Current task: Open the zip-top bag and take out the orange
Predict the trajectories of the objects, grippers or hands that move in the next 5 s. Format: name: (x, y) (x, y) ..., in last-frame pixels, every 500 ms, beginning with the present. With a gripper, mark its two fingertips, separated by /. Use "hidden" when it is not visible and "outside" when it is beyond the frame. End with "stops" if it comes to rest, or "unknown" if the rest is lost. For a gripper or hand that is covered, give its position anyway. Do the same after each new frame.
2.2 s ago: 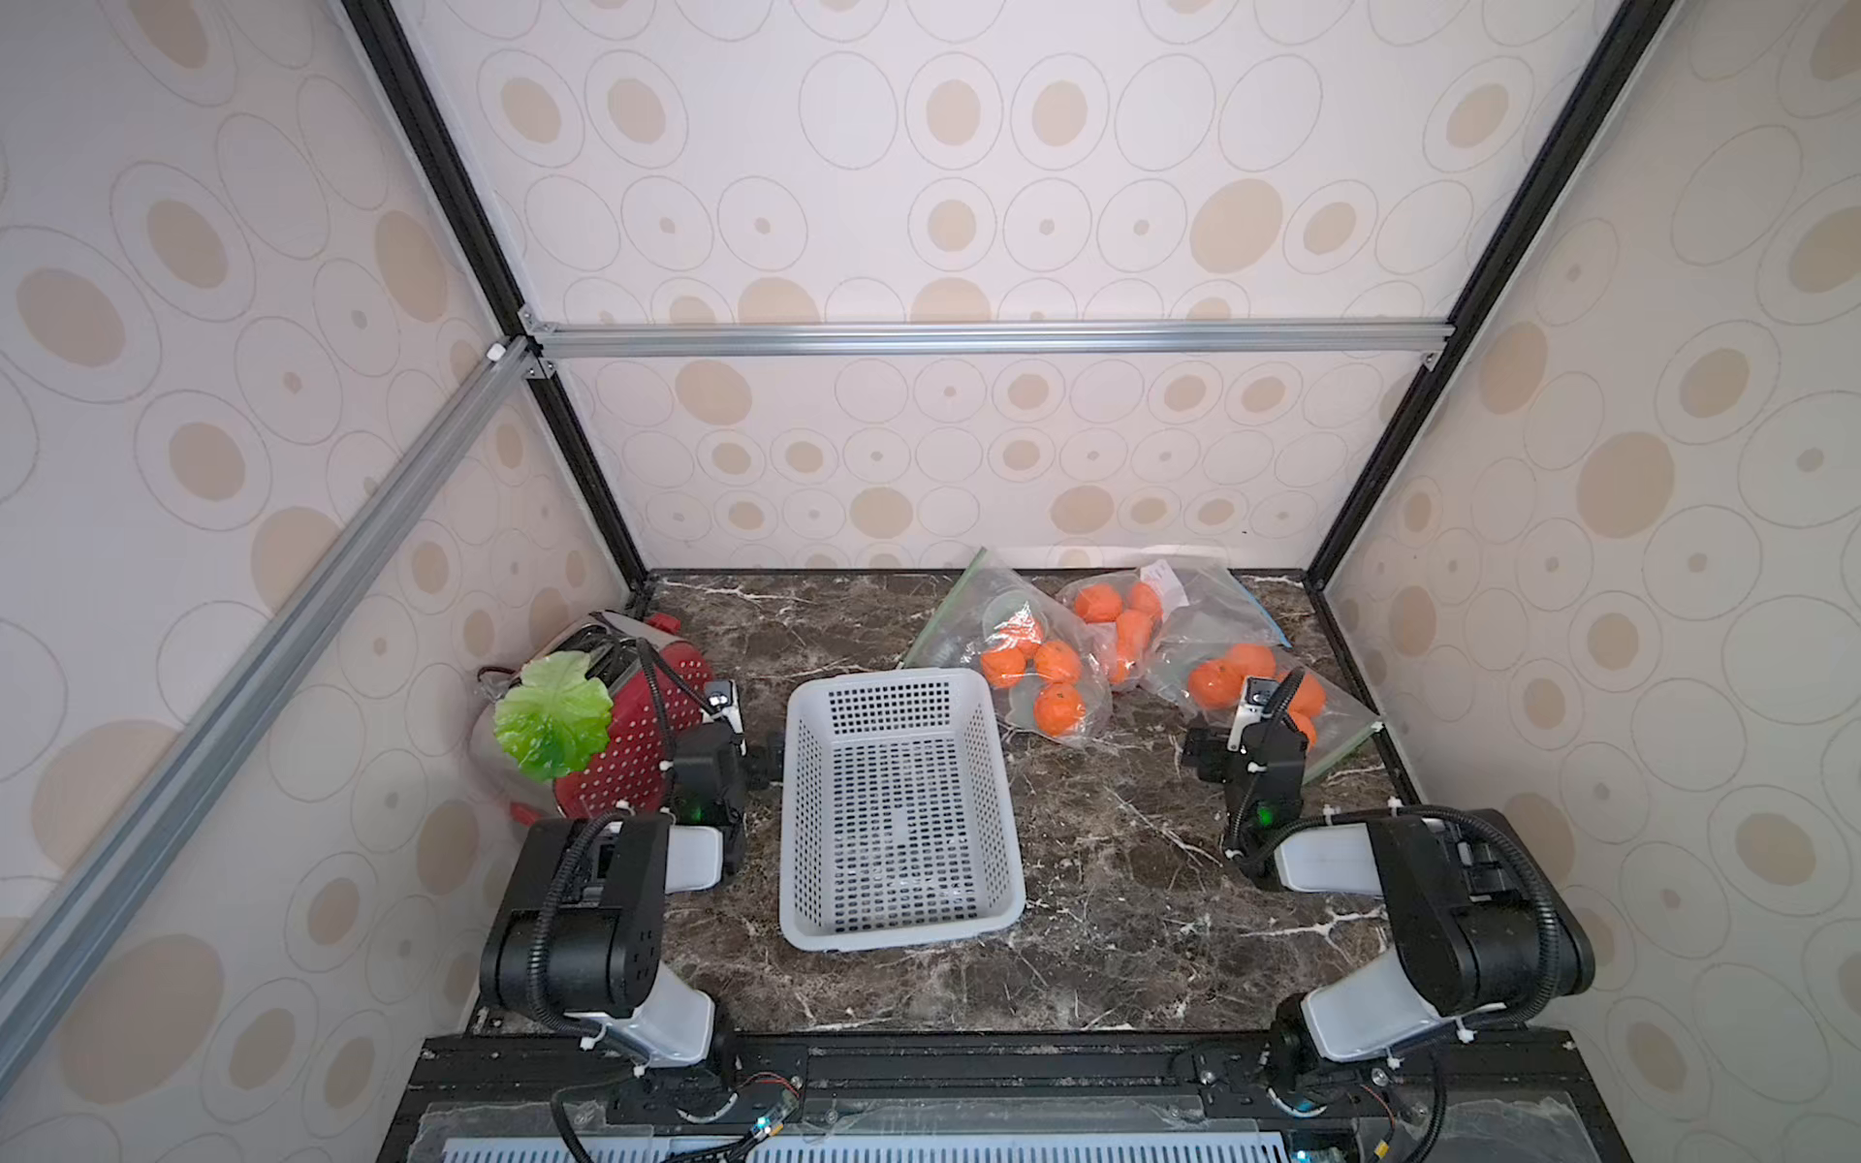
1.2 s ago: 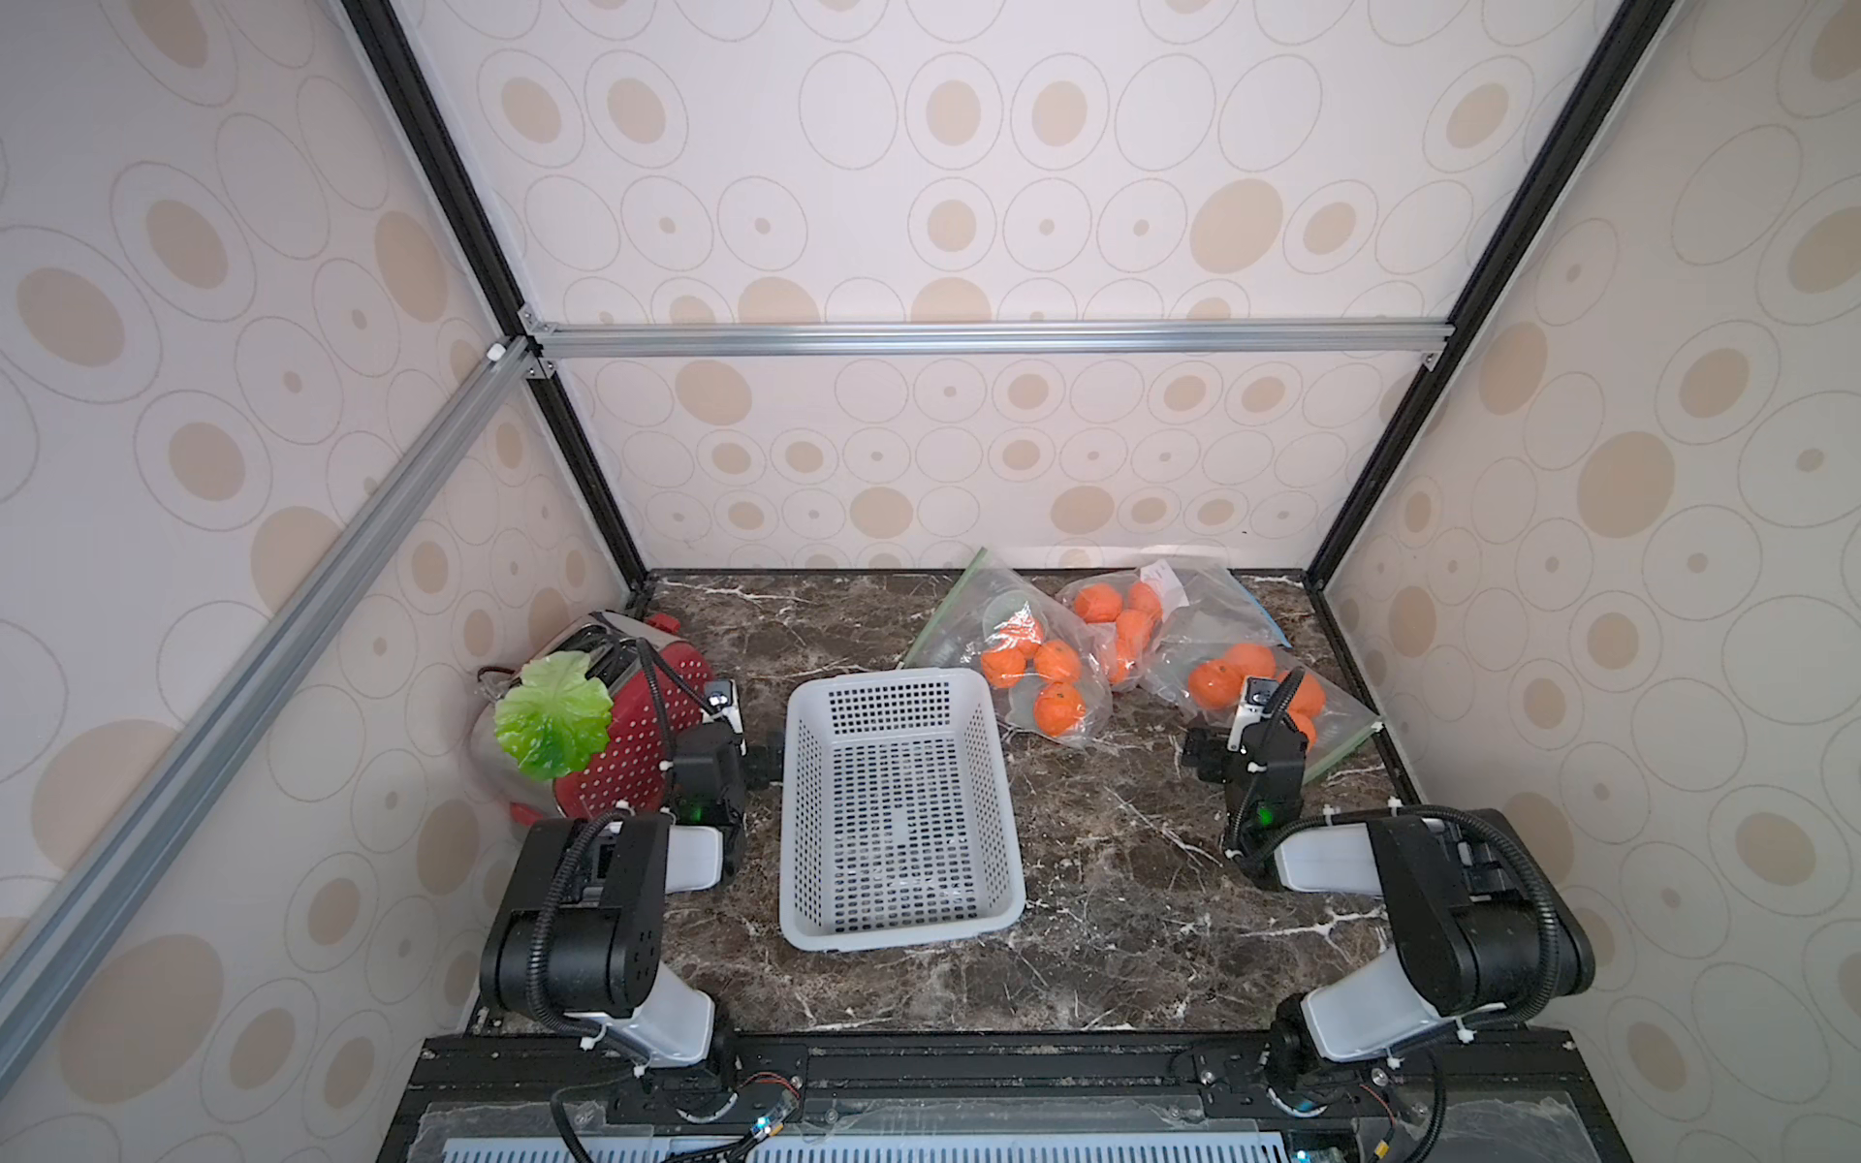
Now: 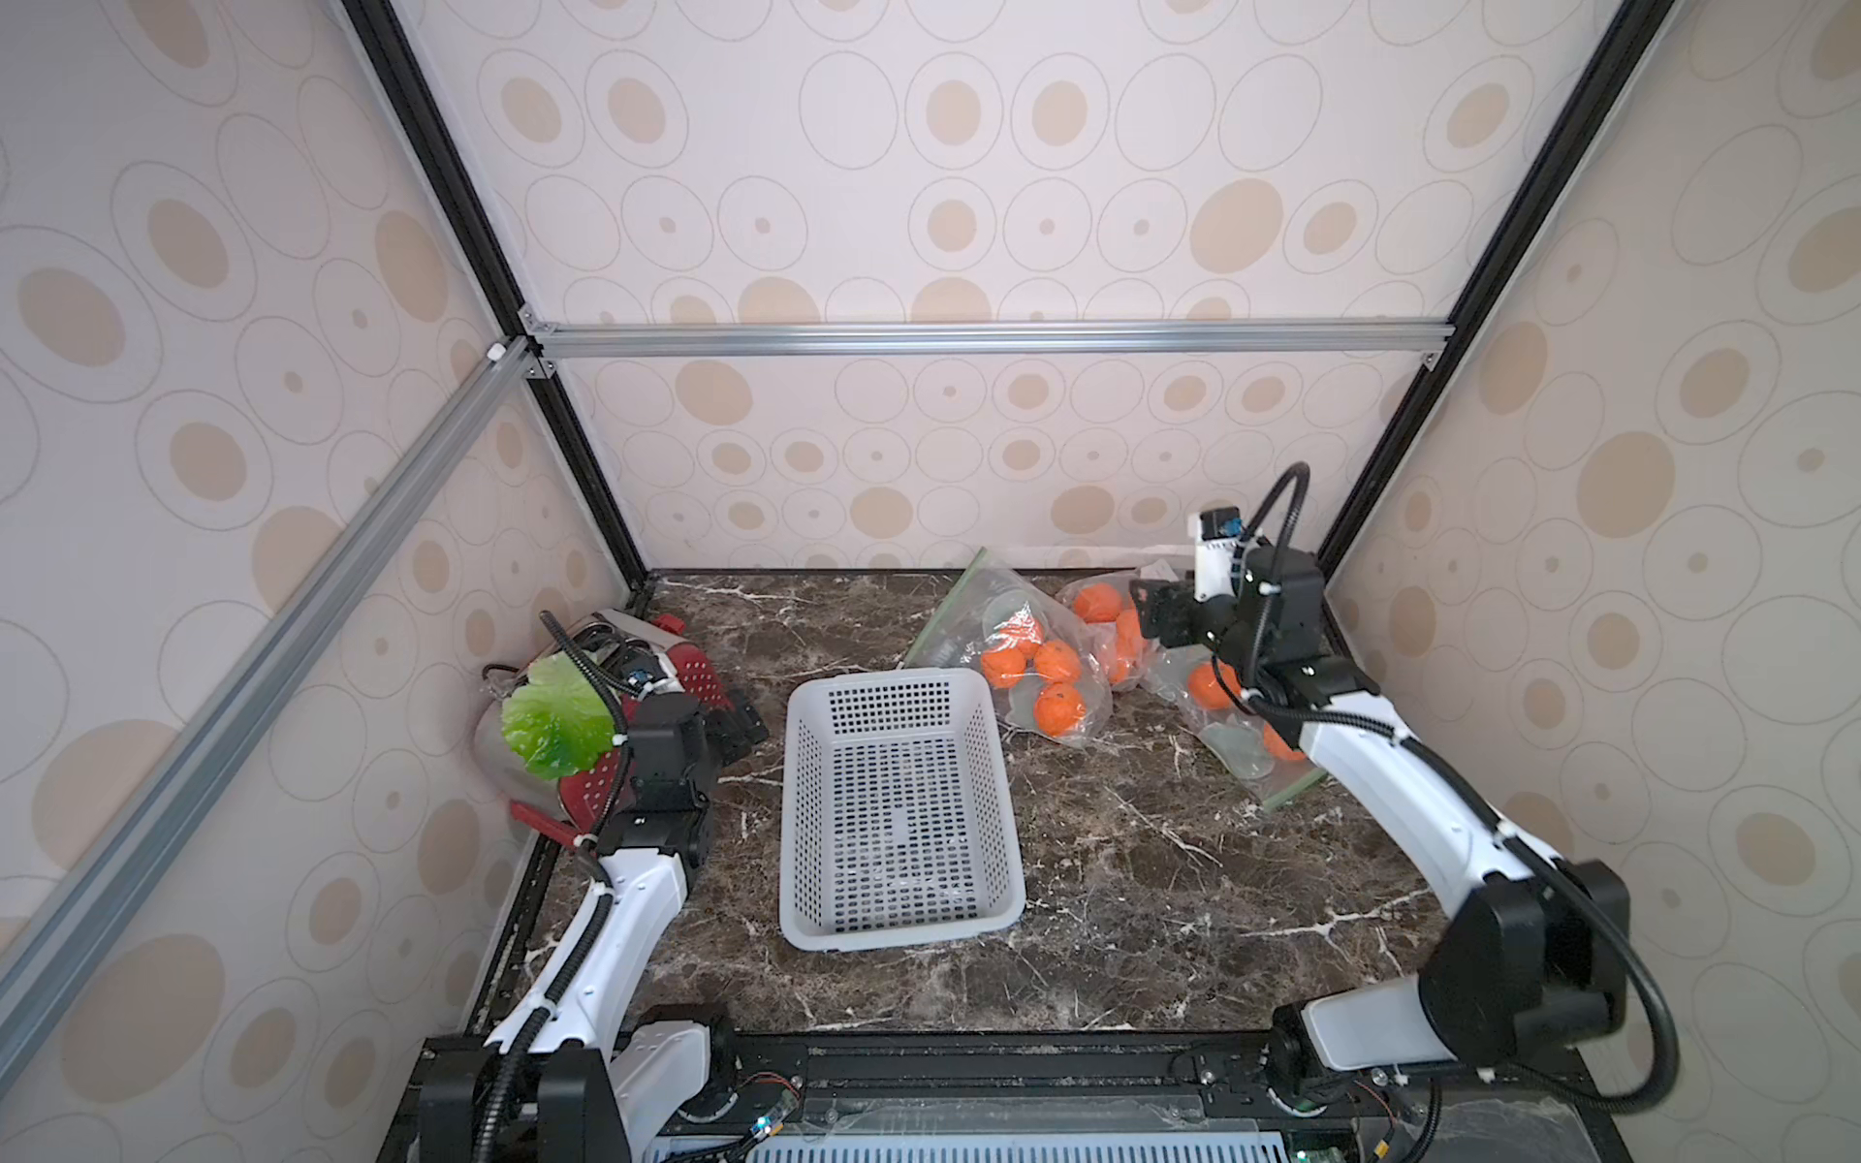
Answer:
clear zip-top bag with green print: (1015, 648) (1015, 648) (1018, 651) (1060, 686) (1102, 721) (1143, 728) stops
orange: (1058, 707) (1058, 707) (1058, 709) (1080, 760) (1102, 811) (1160, 831) stops
orange: (1003, 666) (1003, 666) (1003, 666) (1038, 705) (1073, 744) (1119, 754) stops
robot's left gripper: (676, 724)/(745, 689) (766, 726)/(825, 700) (777, 732)/(834, 706) (810, 715)/(864, 694) (899, 663)/(948, 663) (987, 673)/(1029, 679) (1017, 694)/(1042, 697) (1024, 698)/(1043, 700) (1021, 712)/(1035, 713) stops
robot's right gripper: (1133, 575)/(1187, 566) (1000, 586)/(1042, 576) (1015, 619)/(1026, 616) (1047, 611)/(1047, 611) (1130, 692)/(1130, 692) (1194, 720)/(1194, 720) stops

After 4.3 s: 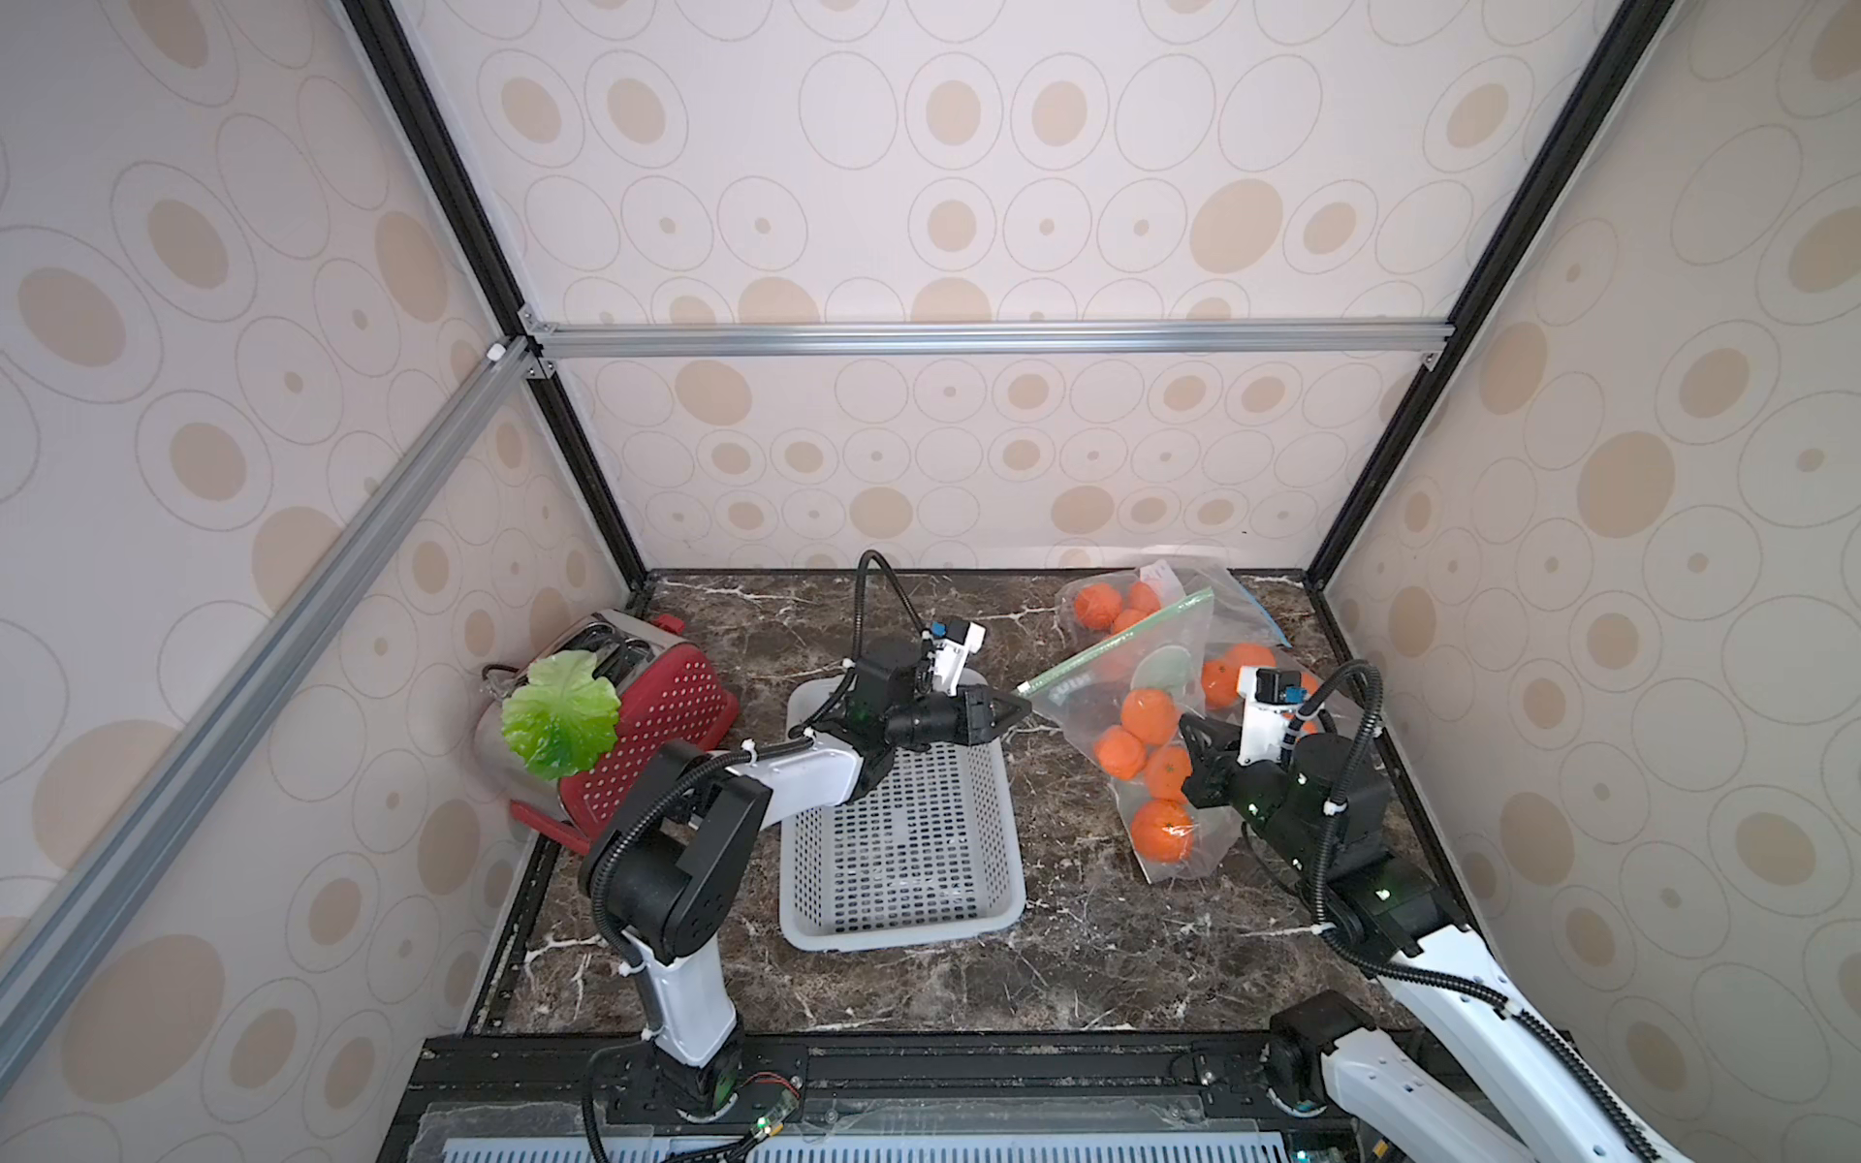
clear zip-top bag with green print: (1143, 727) (1145, 728) (1147, 729) (1148, 732) (1136, 740) (1099, 753) (1101, 784) (1105, 803) (1111, 814) stops
orange: (1160, 832) (1161, 833) (1162, 834) (1162, 836) (1144, 842) (1088, 839) (1077, 846) stops
orange: (1117, 750) (1119, 752) (1121, 754) (1122, 758) (1106, 765) (1054, 770) (1063, 785) (1069, 792) (1073, 794) stops
robot's left gripper: (1021, 708)/(1031, 709) (1021, 708)/(1031, 708) (1020, 696)/(1033, 697) (1020, 700)/(1031, 701) (1022, 706)/(1023, 706) (1004, 668)/(1005, 670) (1032, 719)/(1033, 721) (1039, 751)/(1039, 753) stops
robot's right gripper: (1190, 713)/(1190, 713) (1188, 713)/(1188, 713) (1186, 717)/(1186, 717) (1185, 717)/(1185, 717) (1168, 724)/(1195, 720) (1133, 731)/(1169, 702) (1080, 728)/(1089, 678) (1044, 763)/(1042, 726) (1044, 761)/(1042, 741) (1039, 754)/(1038, 750) (1061, 752)/(1061, 748)

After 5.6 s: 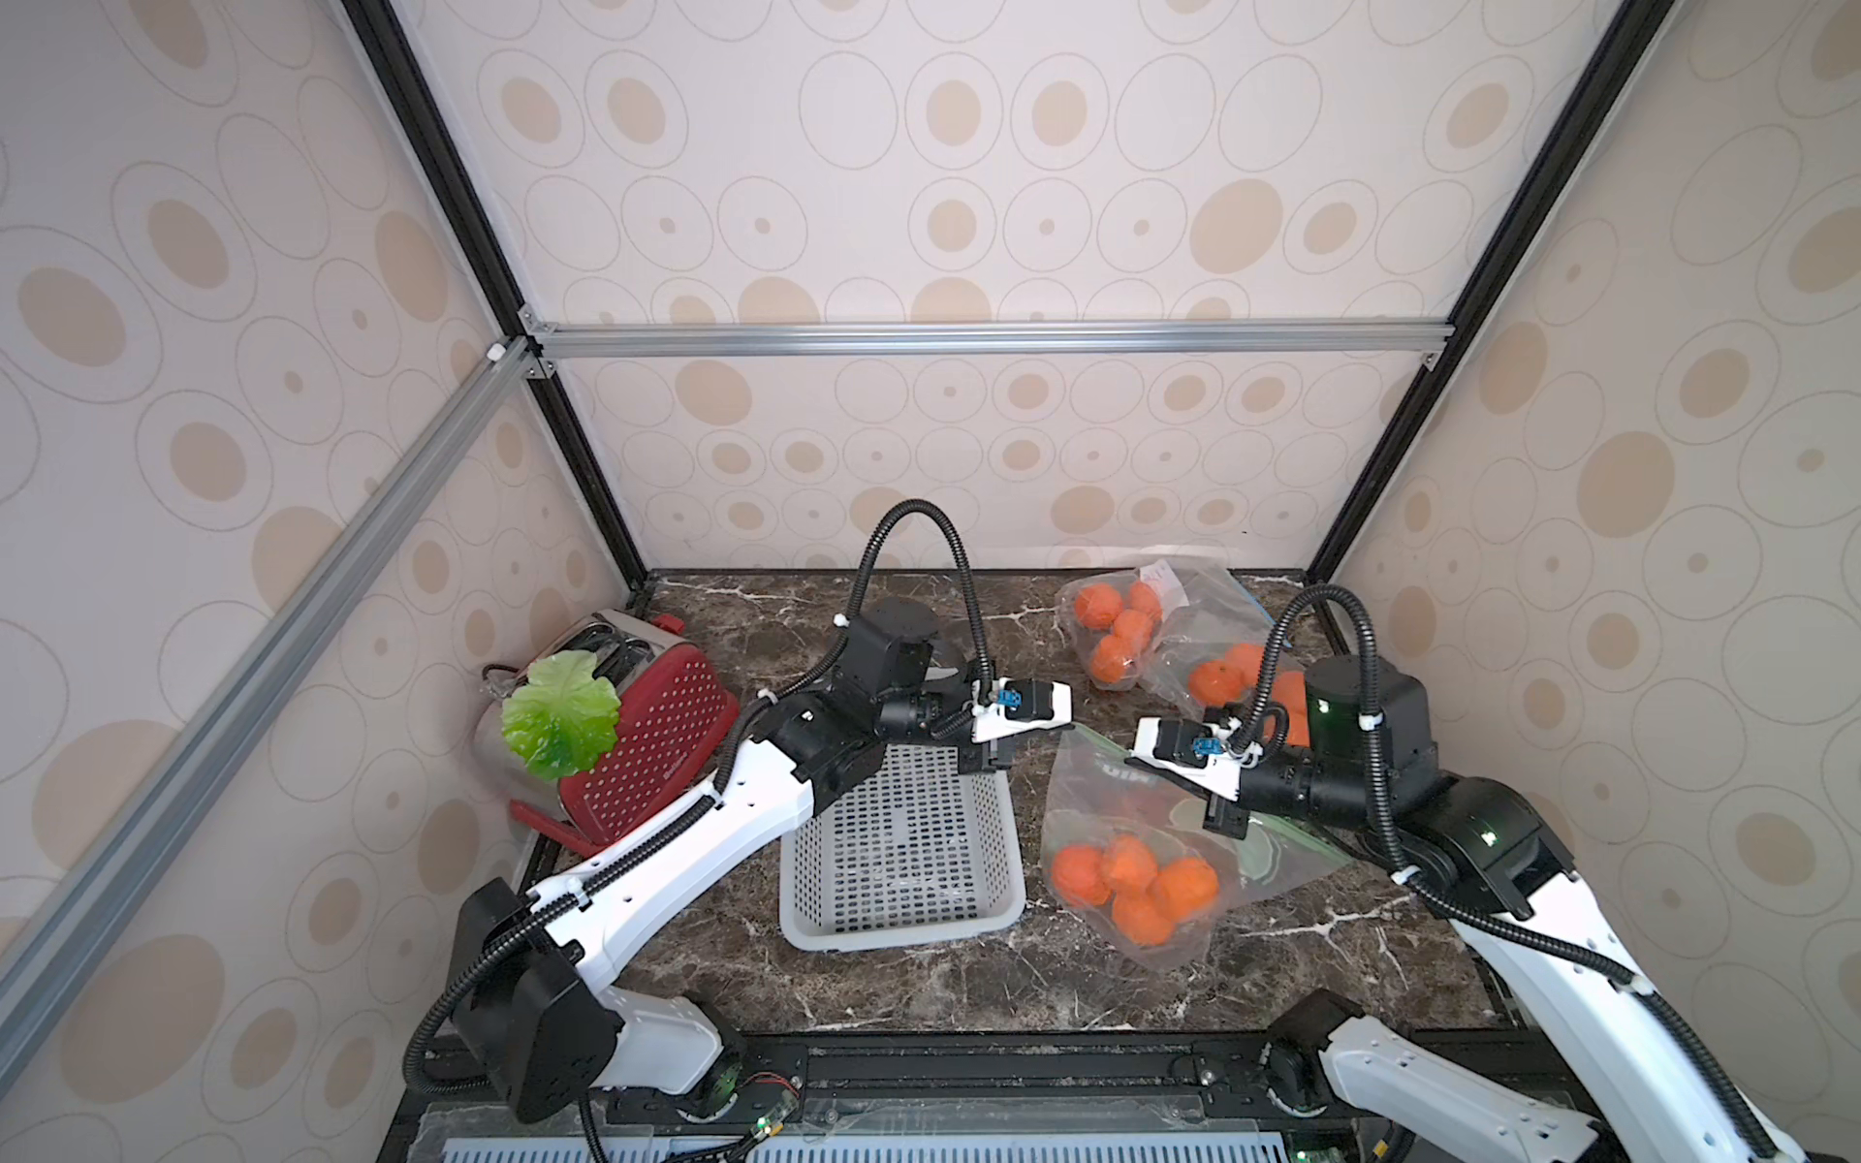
clear zip-top bag with green print: (1163, 846) (1152, 840) (1137, 826) (1122, 811) (1113, 809) (1107, 815) (1105, 824) (1105, 834) (1107, 837) (1117, 802) (1131, 742)
orange: (1143, 916) (1128, 927) (1114, 904) (1099, 881) (1092, 871) (1089, 870) (1088, 869) (1088, 869) (1088, 869) (1091, 825) (1096, 751)
orange: (1079, 875) (1076, 869) (1065, 850) (1054, 831) (1048, 824) (1045, 825) (1044, 826) (1044, 826) (1044, 824) (1052, 795) (1065, 749)
robot's left gripper: (1067, 716)/(1067, 718) (1076, 685)/(1077, 687) (1069, 654)/(1069, 656) (1064, 656)/(1064, 658) (1062, 655)/(1062, 657) (1017, 609)/(1039, 683) (1051, 642)/(1057, 742) (1099, 722)/(1083, 776) (1097, 737)/(1094, 746) (1121, 647)/(1121, 649) (1103, 569)/(1104, 571)
robot's right gripper: (1126, 751)/(1127, 747) (1191, 791)/(1193, 787) (1226, 817)/(1228, 813) (1236, 844)/(1238, 840) (1255, 863)/(1257, 859) (1221, 881)/(1222, 876) (1191, 873)/(1192, 868) (1188, 877)/(1189, 872) (1188, 877)/(1190, 872) (1182, 854)/(1214, 796) (1235, 757)/(1274, 735)

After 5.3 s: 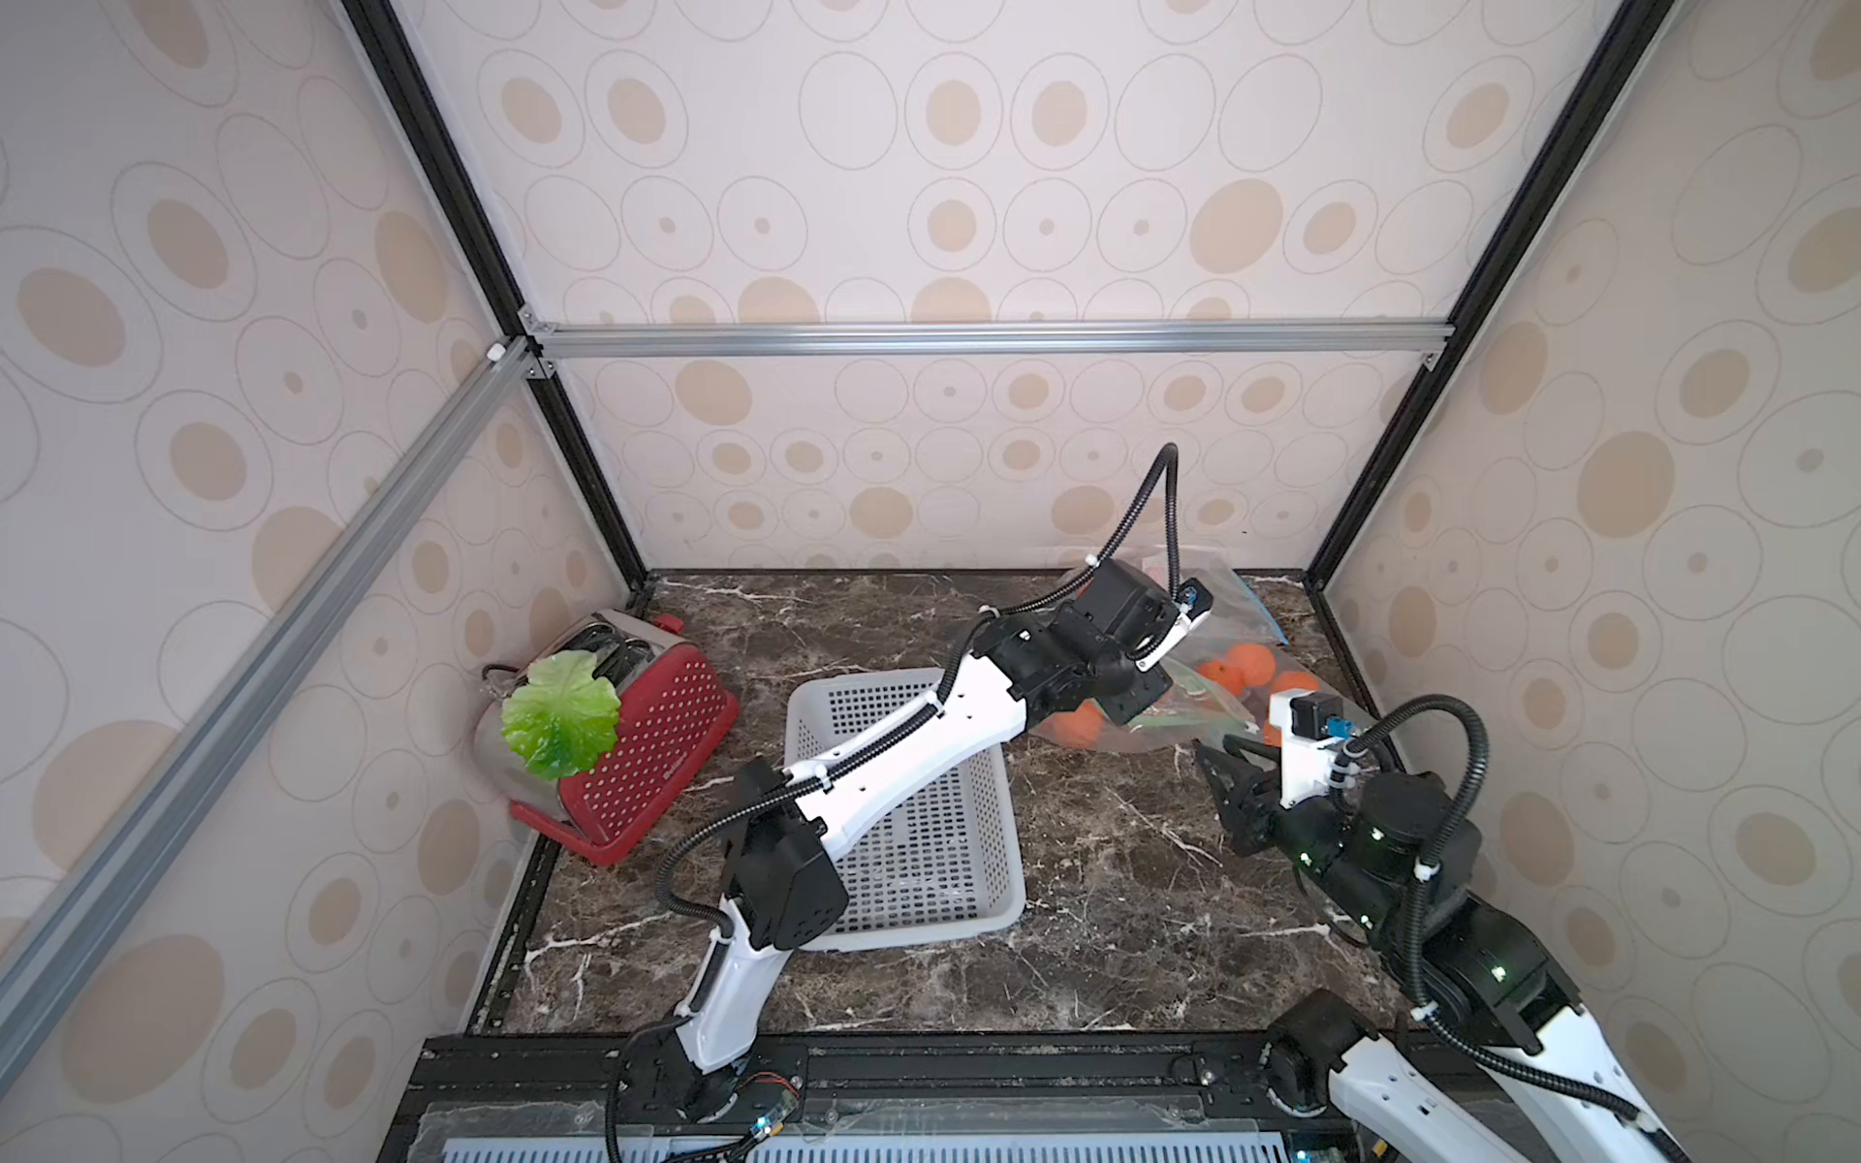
clear zip-top bag with green print: (1140, 707) (1117, 715) (1096, 715) (1093, 723) (1090, 731) (1088, 739) (1088, 739) (1088, 739) (1090, 741) (1093, 744) (1106, 734)
orange: (1099, 707) (1093, 712) (1096, 707) (1105, 705) (1114, 703) (1122, 701) (1122, 701) (1122, 701) (1128, 707) (1134, 712) (1147, 682)
robot's left gripper: (1142, 663)/(1144, 664) (1155, 686)/(1156, 687) (1140, 665)/(1141, 666) (1119, 662)/(1121, 662) (1063, 633)/(1110, 642) (1059, 669)/(1099, 684) (1052, 678)/(1092, 697) (1061, 679)/(1094, 696) (1075, 697)/(1087, 703) (1079, 688)/(1080, 689) (1102, 647)/(1103, 648)
robot's right gripper: (1203, 744)/(1227, 736) (1164, 737)/(1177, 736) (1129, 694)/(1145, 695) (1104, 688)/(1122, 689) (1124, 765)/(1144, 764) (1118, 774)/(1142, 768) stops

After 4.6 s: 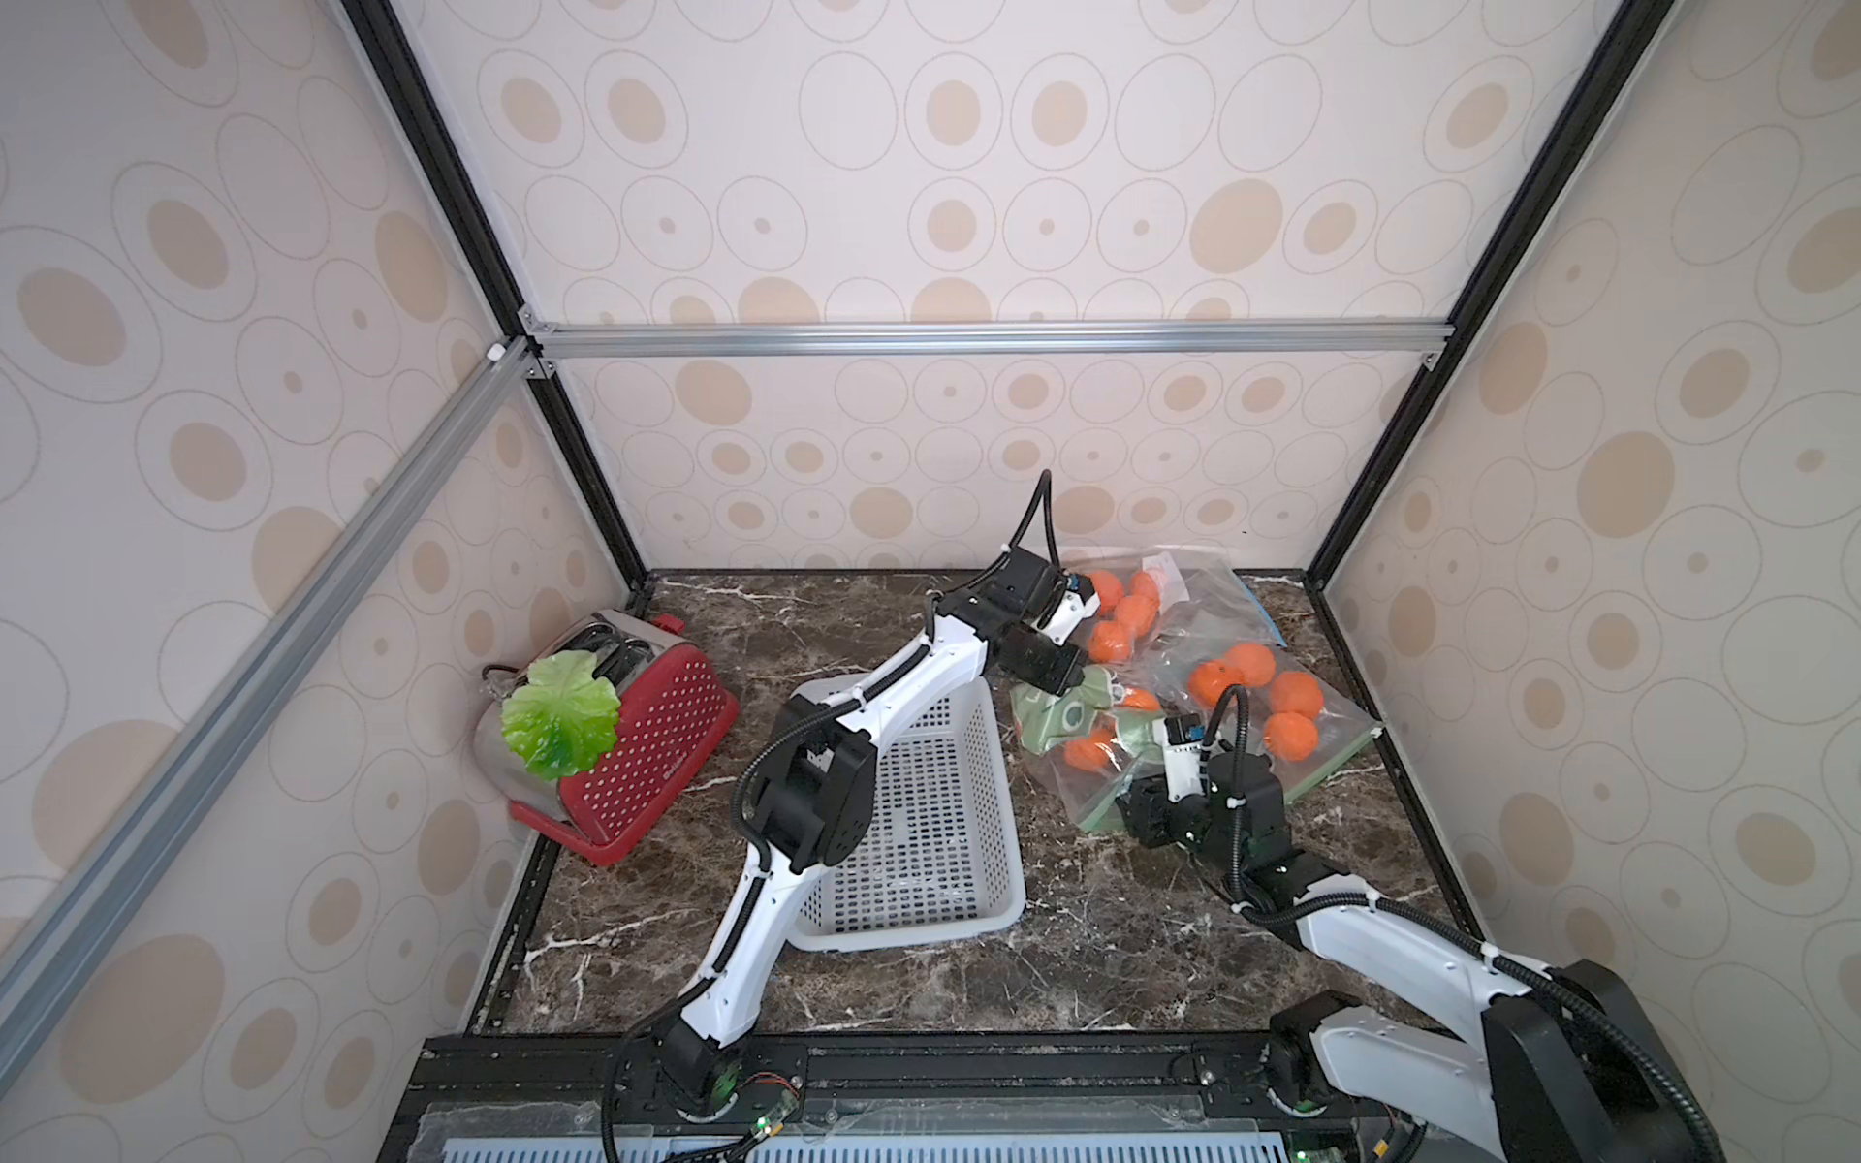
orange: (1137, 709) (1149, 677) (1146, 660) (1148, 697) (1143, 739) (1139, 753) (1132, 755) (1129, 757) (1135, 768) (1160, 807) (1120, 821)
orange: (1085, 747) (1102, 718) (1108, 712) (1106, 740) (1101, 770) (1092, 781) (1086, 777) (1081, 773) (1077, 770) stops
robot's left gripper: (1082, 678)/(1083, 679) (1103, 655)/(1105, 655) (1096, 649)/(1097, 649) (1108, 648)/(1109, 648) (1091, 685)/(1092, 686) (1076, 695)/(1077, 696) (1074, 693)/(1075, 693) (1071, 694)/(1072, 695) (1062, 689)/(1063, 689) stops
robot's right gripper: (1115, 778)/(1145, 771) (1120, 782)/(1157, 773) (1136, 777)/(1180, 771) (1131, 782)/(1176, 775) (1136, 788)/(1192, 784) (1137, 789)/(1193, 790) (1127, 816)/(1180, 816) (1120, 795)/(1169, 795) (1132, 783)/(1168, 783) (1153, 820)/(1186, 819) (1160, 829)/(1186, 816)

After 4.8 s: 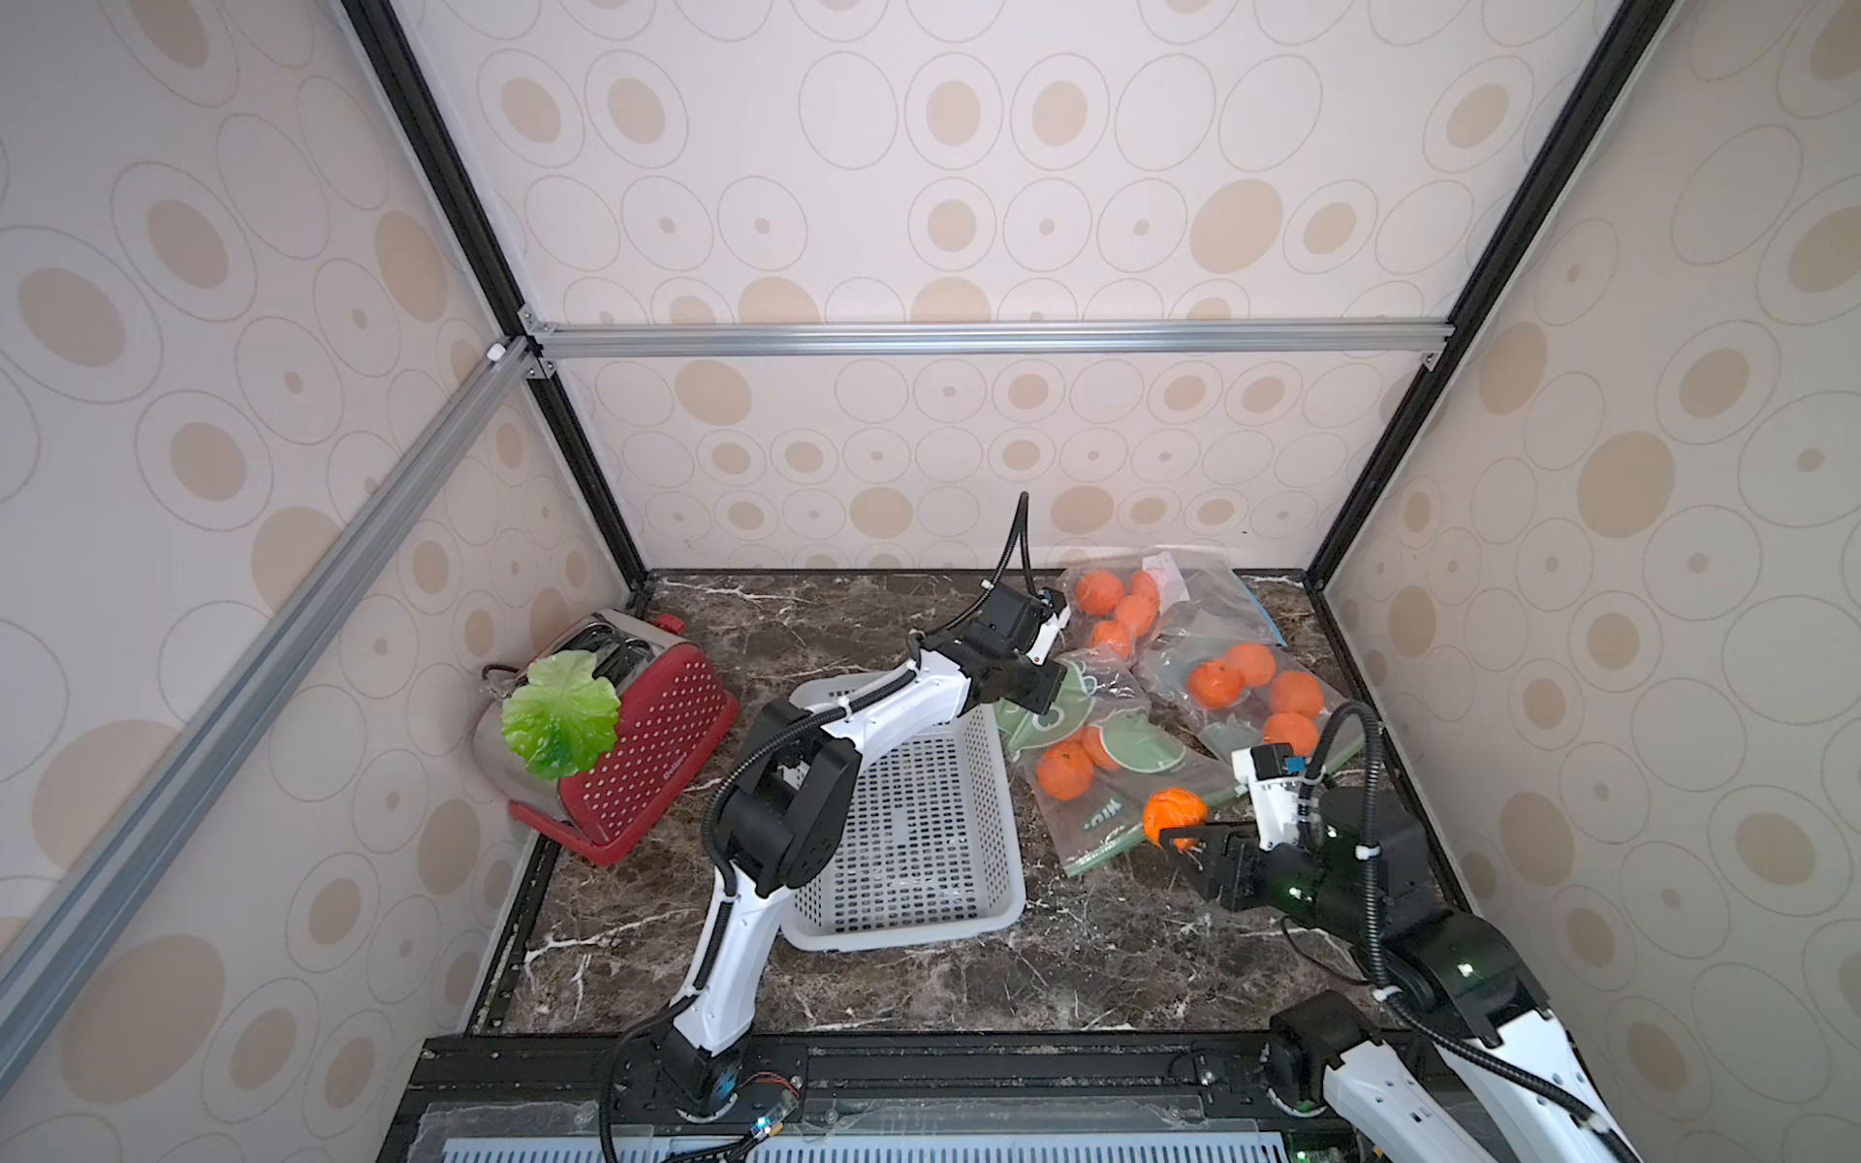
orange: (1175, 817) (1012, 829) (946, 830) (887, 839) (868, 874) stops
orange: (1064, 770) (1058, 770) (1060, 767) (1060, 764) (1056, 759) (1056, 759) (1056, 759) (1054, 759) (1063, 751) (1100, 765) (1117, 823)
robot's left gripper: (1050, 680)/(1051, 681) (1056, 676)/(1057, 677) (1048, 681)/(1050, 682) (1045, 679)/(1047, 680) (1045, 678)/(1047, 679) (1045, 679)/(1047, 679) (1046, 680)/(1047, 681) (1046, 682)/(1047, 682) (1075, 672)/(1077, 673) (1142, 685)/(1143, 686) (1118, 704)/(1119, 704)
robot's right gripper: (1166, 831)/(1197, 826) (1006, 841)/(1026, 824) (914, 806)/(936, 789) (905, 809)/(935, 786) (1017, 802)/(1051, 776) (1136, 867)/(1154, 862) (1153, 844)/(1163, 843) (1129, 793)/(1145, 794) (1096, 770)/(1135, 773) (1100, 794)/(1152, 790) (1095, 806)/(1149, 803)

